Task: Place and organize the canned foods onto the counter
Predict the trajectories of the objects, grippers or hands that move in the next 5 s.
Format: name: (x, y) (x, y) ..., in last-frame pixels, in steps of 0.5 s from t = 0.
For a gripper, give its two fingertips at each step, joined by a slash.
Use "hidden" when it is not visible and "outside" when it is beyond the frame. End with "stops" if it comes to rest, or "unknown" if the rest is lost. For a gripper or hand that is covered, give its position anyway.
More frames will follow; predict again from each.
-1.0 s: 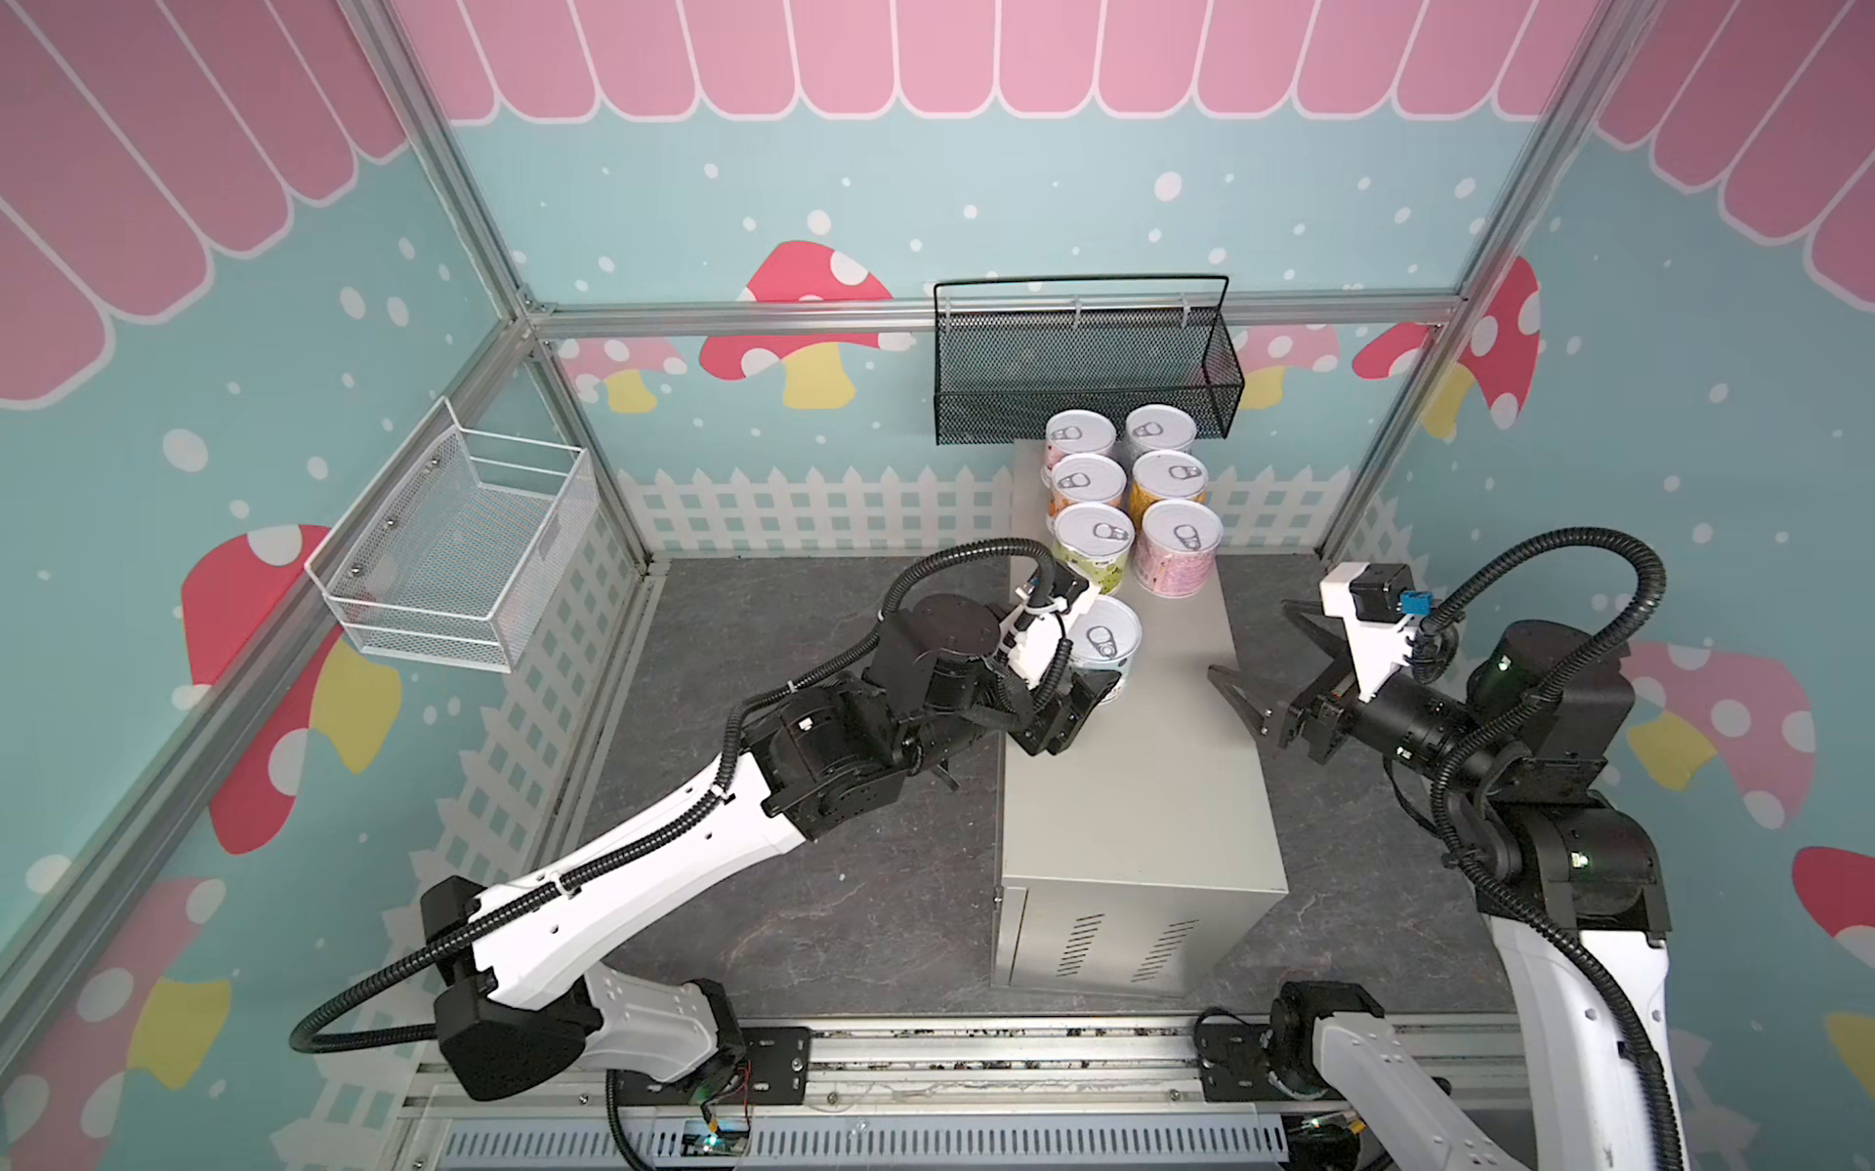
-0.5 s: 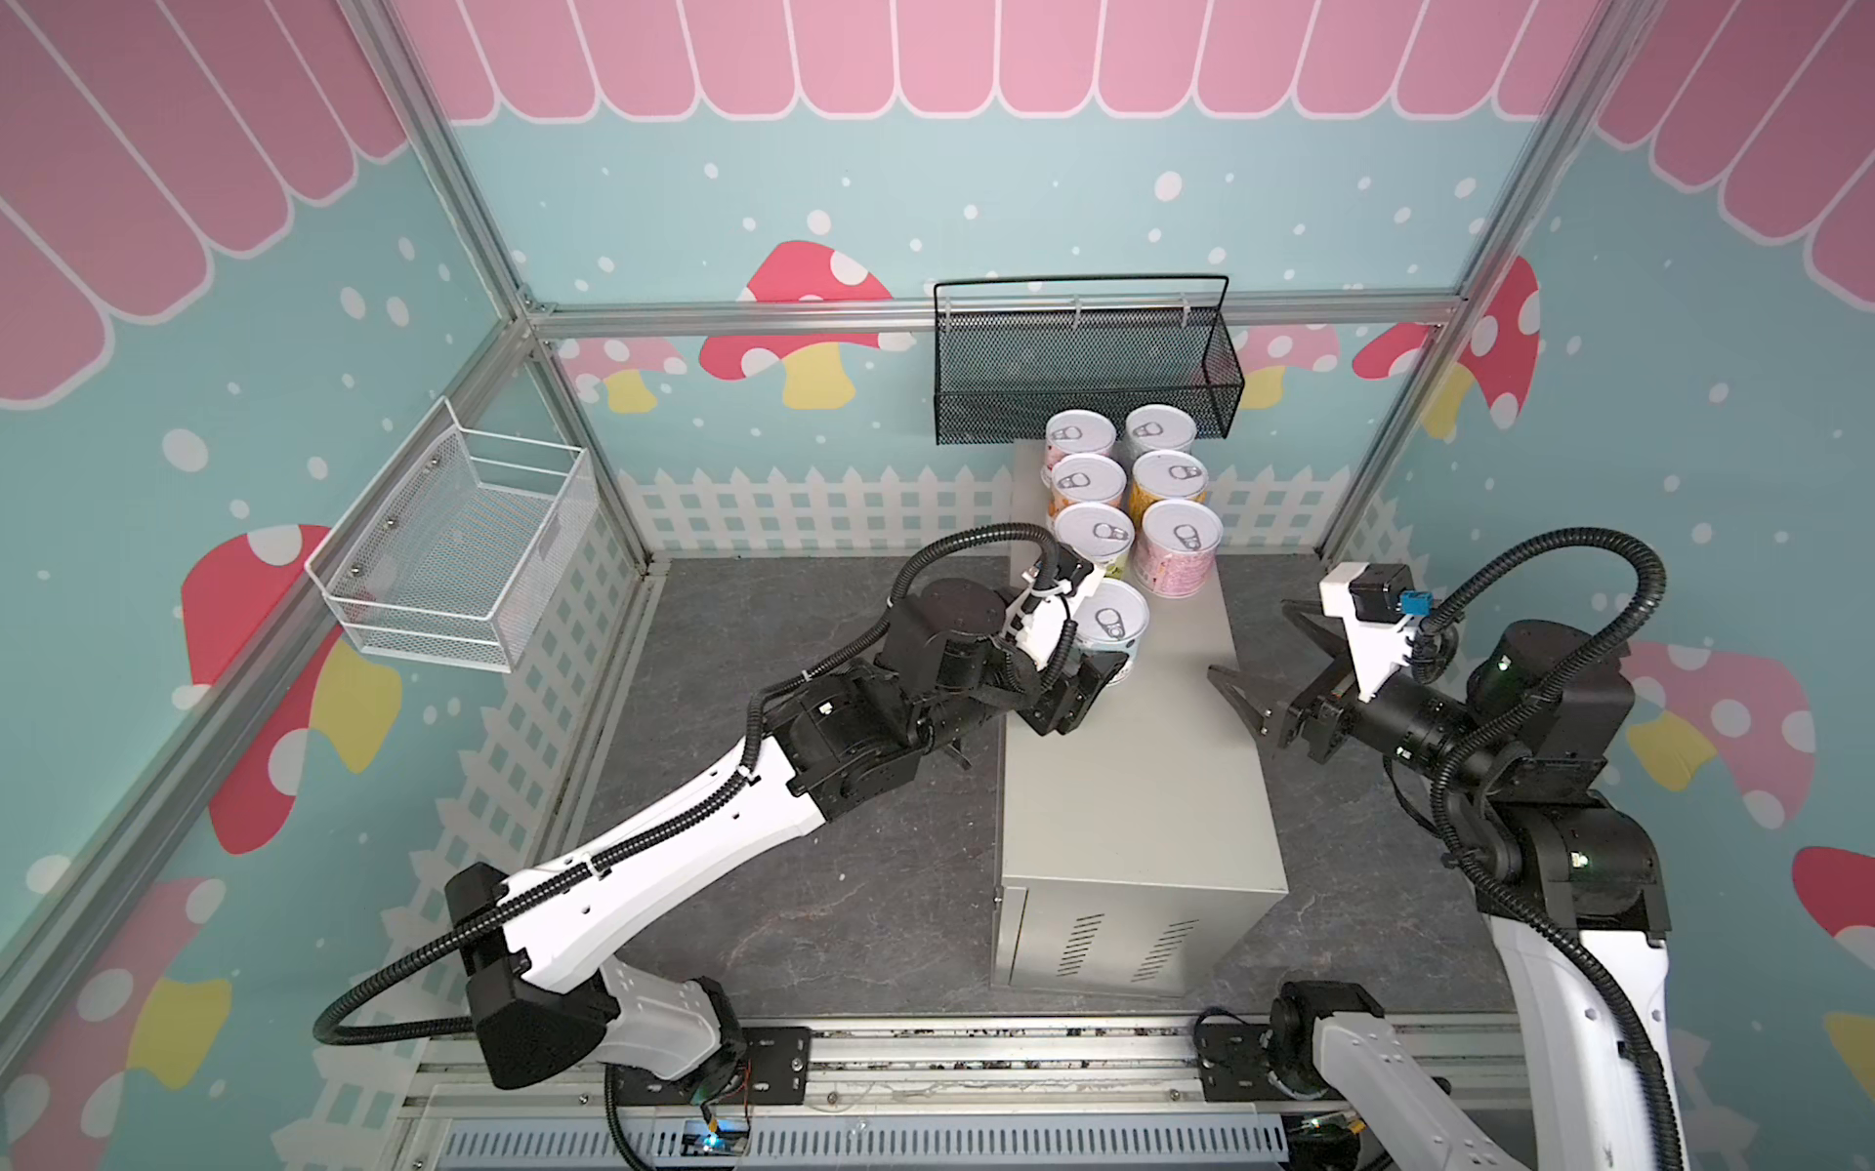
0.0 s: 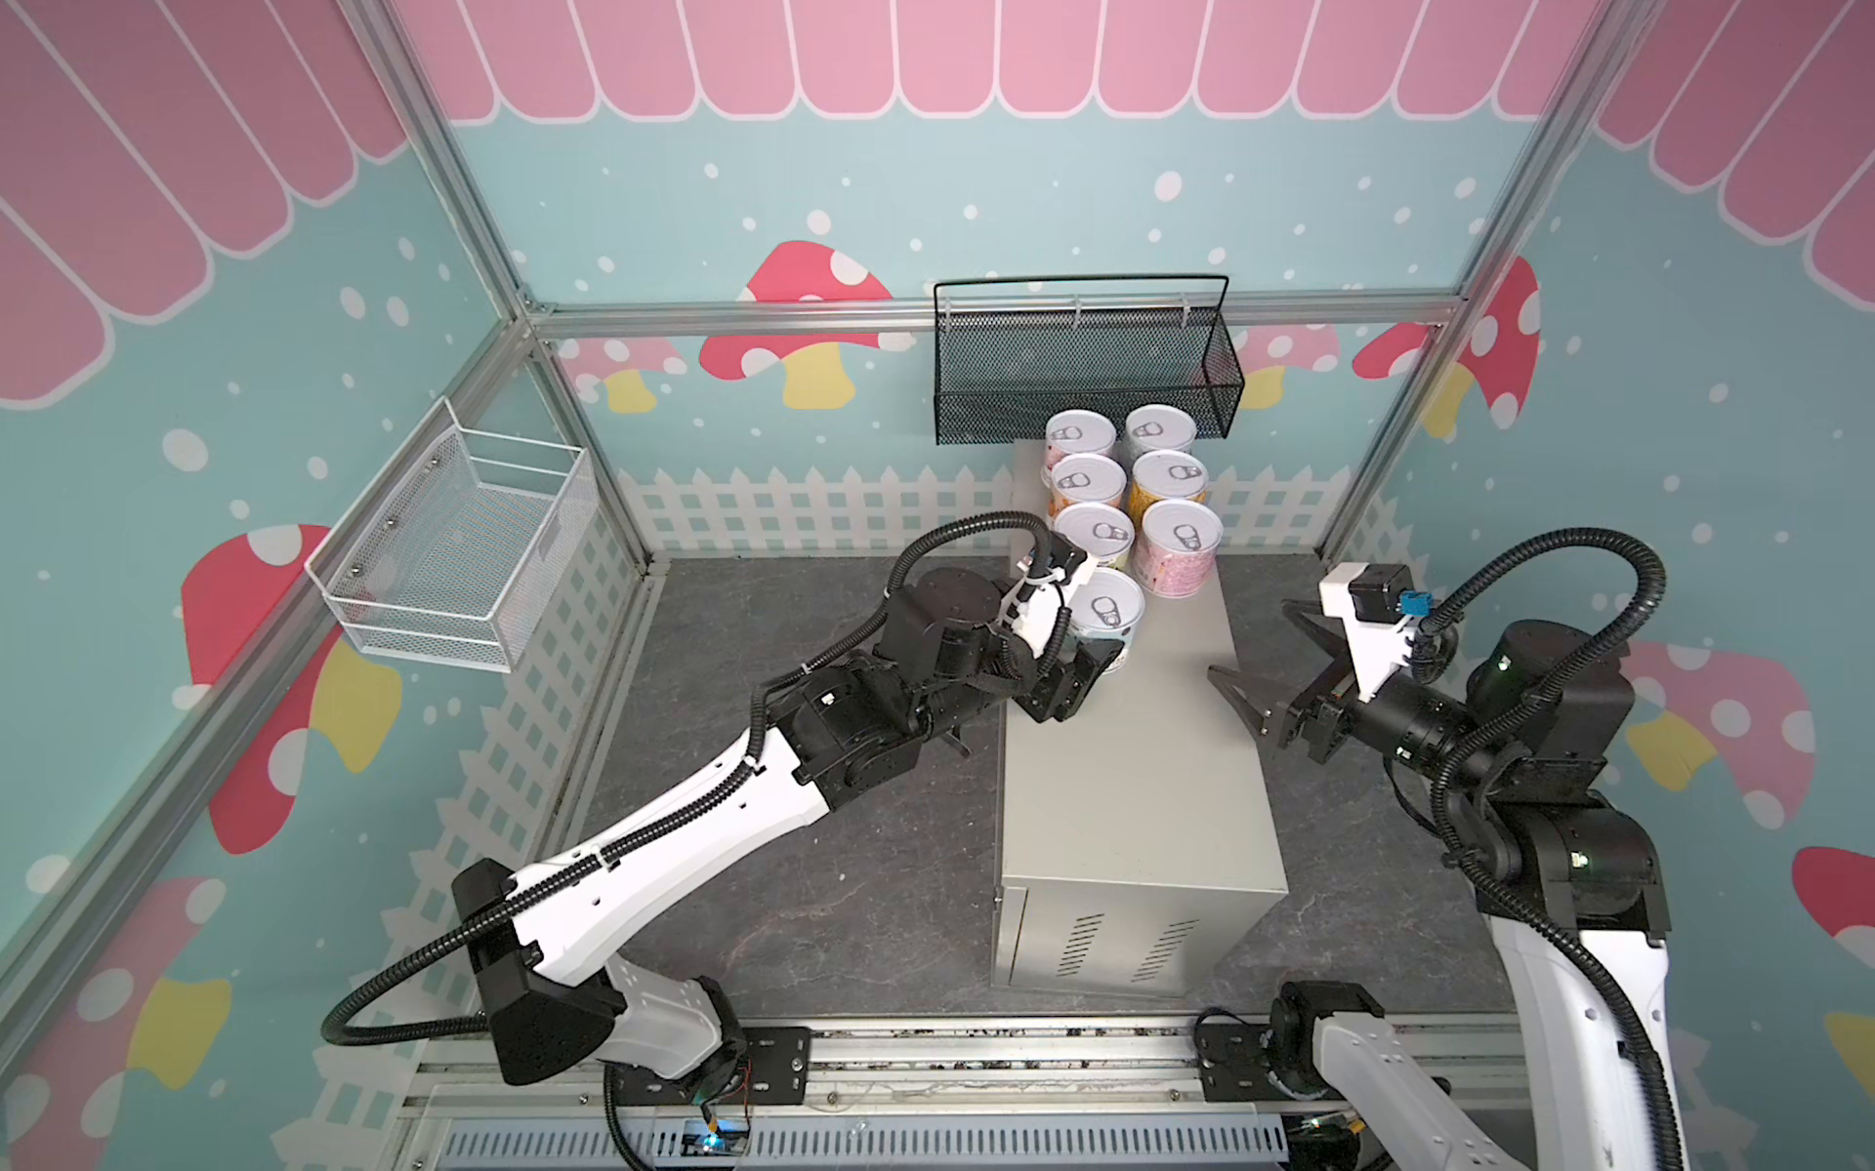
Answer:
robot's left gripper: (1062, 597)/(1117, 646) (1061, 591)/(1116, 639) (1063, 593)/(1117, 639) (1063, 593)/(1116, 639) (1063, 595)/(1116, 642) (1017, 610)/(1089, 672) (814, 594)/(906, 626) (697, 689)/(778, 677) (674, 725)/(750, 711) (717, 696)/(792, 690) (706, 703)/(780, 689)
robot's right gripper: (1212, 669)/(1279, 607) (1211, 670)/(1277, 608) (1211, 670)/(1278, 608) (1211, 670)/(1279, 607) (1210, 671)/(1277, 608) (1215, 654)/(1288, 604) (1268, 608)/(1362, 601) (1308, 673)/(1390, 695) (1224, 728)/(1291, 741) (1214, 703)/(1288, 703) (1209, 705)/(1286, 700)

